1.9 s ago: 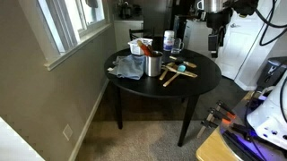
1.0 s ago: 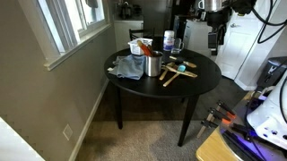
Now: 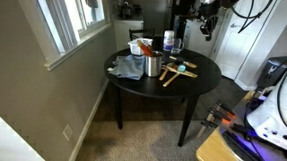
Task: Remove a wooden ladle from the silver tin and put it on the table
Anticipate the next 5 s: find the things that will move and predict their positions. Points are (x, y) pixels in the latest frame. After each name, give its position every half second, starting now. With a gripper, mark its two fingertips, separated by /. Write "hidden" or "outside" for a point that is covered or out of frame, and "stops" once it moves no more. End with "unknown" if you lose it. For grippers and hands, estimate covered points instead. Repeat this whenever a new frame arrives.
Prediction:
gripper: (209, 39)/(208, 40) (198, 34)/(198, 34) (190, 29)/(187, 32) (181, 26)/(174, 32) (171, 27)/(165, 33) (169, 28)/(163, 34) (163, 28)/(159, 34) (148, 33)/(146, 37) (139, 34)/(139, 38) (134, 36)/(137, 37) (143, 43)/(148, 41)

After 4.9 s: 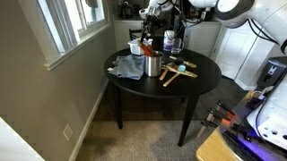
dark wooden ladle: (152, 58) (152, 58) (152, 58) (152, 58) (152, 58) (152, 58) (153, 58) (153, 57) (152, 54) (150, 45) (149, 42)
gripper: (142, 42)/(147, 40) (144, 42)/(149, 39) (147, 40)/(151, 38) (147, 44)/(150, 44) (145, 43)/(148, 44) (146, 46)/(149, 46) (148, 46)/(150, 46) (149, 46)/(149, 46) (149, 45)/(149, 45) (147, 30)/(147, 30) (146, 26)/(146, 26)

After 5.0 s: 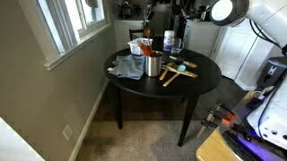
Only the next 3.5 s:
dark wooden ladle: (149, 42) (150, 32) (152, 25) (157, 41) (162, 54) (165, 55) stops
gripper: (146, 26)/(146, 26) (146, 15)/(147, 15) (151, 6)/(151, 6) (162, 9)/(162, 9) (168, 16)/(168, 16) (168, 25)/(168, 25) (166, 26)/(167, 26) (164, 26)/(166, 27)

